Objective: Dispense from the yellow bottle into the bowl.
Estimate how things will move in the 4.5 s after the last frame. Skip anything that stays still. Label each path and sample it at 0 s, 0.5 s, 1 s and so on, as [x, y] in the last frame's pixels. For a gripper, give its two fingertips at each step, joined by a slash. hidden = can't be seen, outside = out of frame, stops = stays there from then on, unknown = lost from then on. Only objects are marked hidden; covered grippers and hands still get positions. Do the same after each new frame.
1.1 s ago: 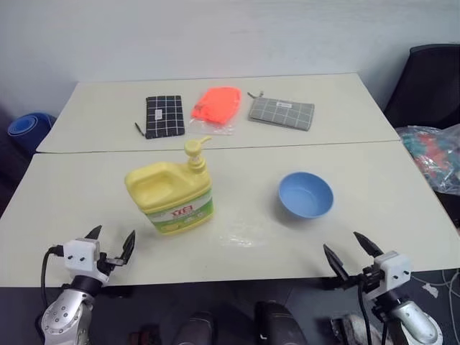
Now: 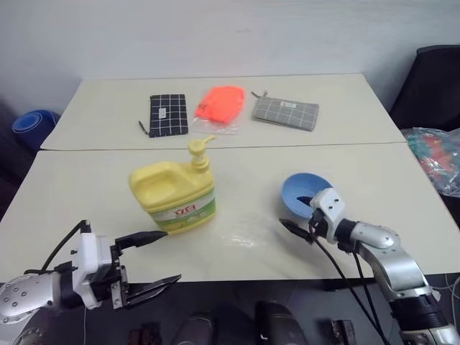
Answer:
blue bowl: [307, 196] [290, 182] [271, 166] [249, 154] [229, 139] [226, 140] [218, 137] [210, 135] [209, 136] [216, 137]
left gripper: [167, 233]/[181, 276] [181, 185]/[193, 219] [188, 128]/[198, 150] [199, 114]/[206, 125] [198, 123]/[206, 133] [198, 127]/[201, 131] [200, 130]/[202, 134] [197, 131]/[199, 135] [193, 134]/[196, 137] [185, 133]/[187, 137]
right gripper: [279, 219]/[297, 198] [269, 206]/[282, 189] [257, 192]/[265, 180] [238, 182]/[244, 172] [220, 166]/[225, 156] [216, 166]/[221, 156] [210, 165]/[215, 154] [204, 163]/[209, 153] [204, 164]/[208, 154] [211, 165]/[215, 154]

